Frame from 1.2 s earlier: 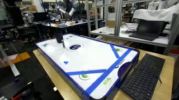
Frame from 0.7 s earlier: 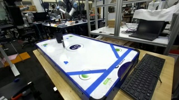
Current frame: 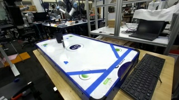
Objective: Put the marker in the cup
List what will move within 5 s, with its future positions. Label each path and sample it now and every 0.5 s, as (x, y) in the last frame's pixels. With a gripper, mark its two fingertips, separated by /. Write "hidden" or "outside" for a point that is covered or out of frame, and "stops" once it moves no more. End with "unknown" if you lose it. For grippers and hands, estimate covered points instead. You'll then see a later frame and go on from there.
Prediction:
black robot gripper: (19, 31)/(27, 26) (19, 31)/(27, 26) (18, 30)/(29, 25) (22, 28)/(36, 22) (32, 25)/(47, 20) (35, 25)/(50, 21) (43, 30)/(57, 27) (53, 34)/(66, 31) (55, 36)/(67, 33) (57, 39)/(67, 37) (58, 41)/(67, 38)

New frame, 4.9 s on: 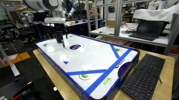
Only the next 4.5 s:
black and white marker: (63, 43) (63, 43) (63, 43) (64, 40) (62, 27) (60, 25) (59, 26) (58, 28) hidden hidden
black robot gripper: (57, 41)/(67, 38) (59, 42)/(68, 39) (62, 42)/(66, 40) (63, 38)/(65, 37) (60, 25)/(62, 24) (58, 22)/(60, 22) (57, 24)/(59, 23) (56, 26)/(59, 25) (54, 26)/(61, 26) (52, 27)/(62, 26)

